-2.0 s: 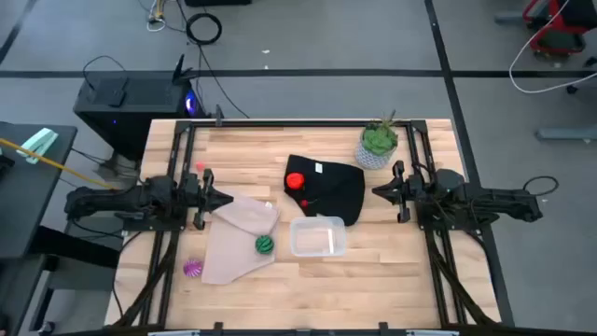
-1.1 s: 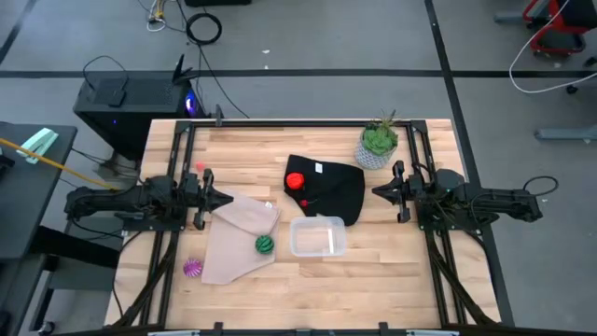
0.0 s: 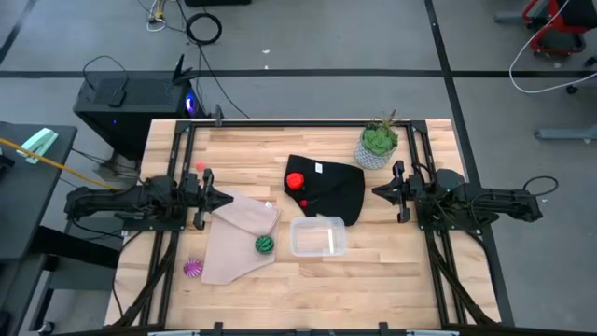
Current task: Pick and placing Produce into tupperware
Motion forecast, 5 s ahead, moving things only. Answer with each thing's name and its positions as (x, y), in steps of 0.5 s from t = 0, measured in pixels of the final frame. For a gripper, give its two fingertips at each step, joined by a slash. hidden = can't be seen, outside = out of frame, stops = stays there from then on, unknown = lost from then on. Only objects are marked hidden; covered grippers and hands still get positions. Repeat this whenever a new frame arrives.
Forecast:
robot's left gripper: (234, 198)/(233, 200) (233, 198)/(233, 200) (233, 198)/(233, 200) (233, 198)/(233, 200) (233, 198)/(233, 200) (233, 198)/(233, 199) (231, 192)/(231, 193) (223, 169)/(223, 170) stops
robot's right gripper: (371, 191)/(371, 189) (371, 191)/(371, 189) (371, 191)/(371, 189) (371, 191)/(371, 189) (372, 191)/(371, 189) (377, 184)/(377, 183) (383, 159)/(383, 159) (393, 121)/(392, 121) (319, 102)/(320, 101) (274, 112)/(274, 111) (271, 125)/(271, 123)

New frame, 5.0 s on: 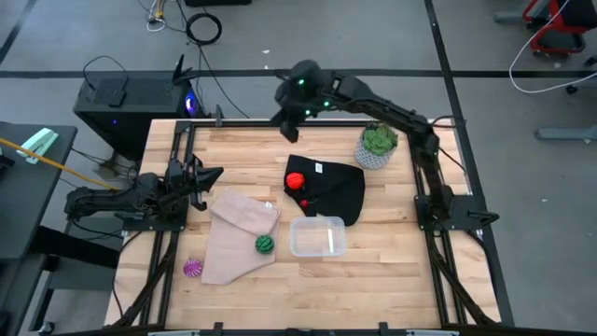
red toy pepper: (295, 181) (295, 181) (295, 181) (295, 181) (295, 181) (295, 182) (295, 183) (296, 185) (301, 185) (310, 204) (315, 226)
robot's right gripper: (271, 125)/(271, 123) (280, 160)/(278, 151) (294, 176)/(292, 157) (299, 188)/(295, 168) (292, 191)/(288, 170) (299, 197)/(296, 177) (298, 195)/(295, 178) (297, 193)/(295, 179) (299, 189)/(297, 174) (309, 208)/(307, 191) (318, 238)/(318, 221)

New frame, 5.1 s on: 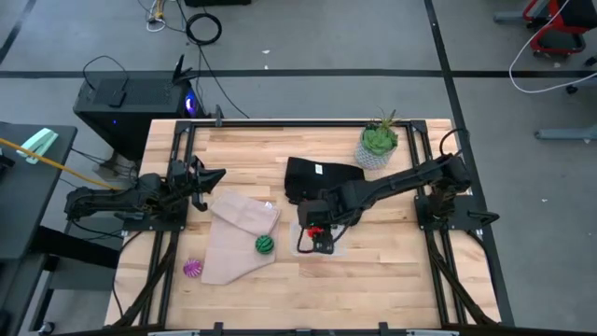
red toy pepper: (315, 230) (307, 238) hidden hidden hidden hidden hidden hidden hidden (326, 237) (326, 237)
robot's right gripper: (314, 238)/(316, 221) (305, 245)/(310, 228) (314, 242)/(320, 225) (314, 240)/(320, 224) (319, 243)/(326, 226) (322, 241)/(328, 226) (321, 243)/(328, 227) (321, 245)/(328, 228) (319, 245)/(326, 227) (302, 214)/(308, 196) (315, 190)/(315, 174)

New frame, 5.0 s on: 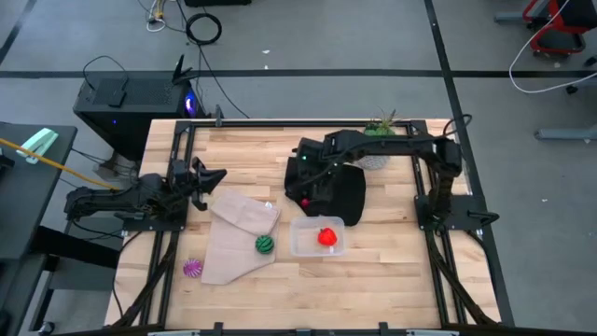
robot's right gripper: (315, 190)/(315, 174) (313, 204)/(312, 190) (311, 208)/(310, 195) (310, 208)/(309, 195) (311, 210)/(310, 198) (310, 206)/(310, 200) (309, 205)/(309, 201) (310, 203)/(310, 203) (309, 194)/(309, 194) (321, 226)/(321, 226) (331, 246)/(331, 246)

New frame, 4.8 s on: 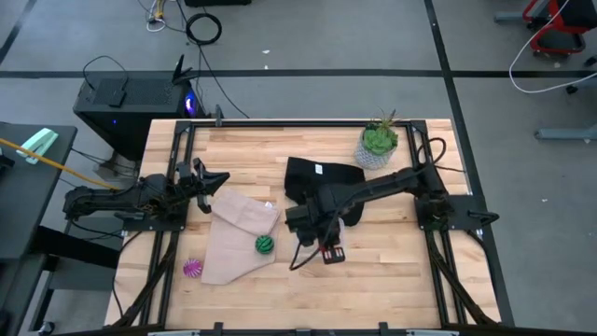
robot's right gripper: (328, 246)/(328, 246) (338, 247)/(338, 247) (338, 246)/(338, 246) (340, 245)/(340, 244) (338, 240)/(338, 235) (296, 203)/(296, 196) (307, 199)/(306, 185) stops

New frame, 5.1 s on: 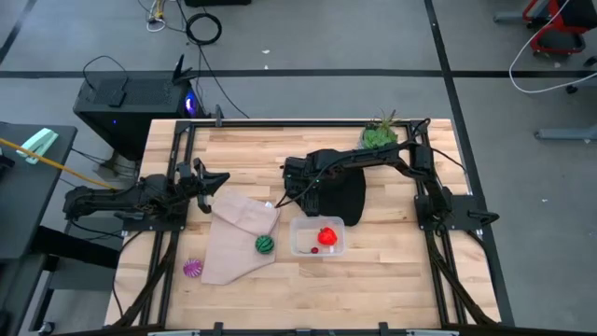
robot's right gripper: (304, 197)/(305, 187) (305, 195)/(305, 189) (307, 193)/(307, 188) (295, 195)/(295, 188) (298, 230)/(297, 223) (314, 242)/(314, 235) (315, 246)/(315, 239) (315, 248)/(315, 241) (320, 249)/(320, 240) (315, 245)/(315, 238) (304, 226)/(304, 225)

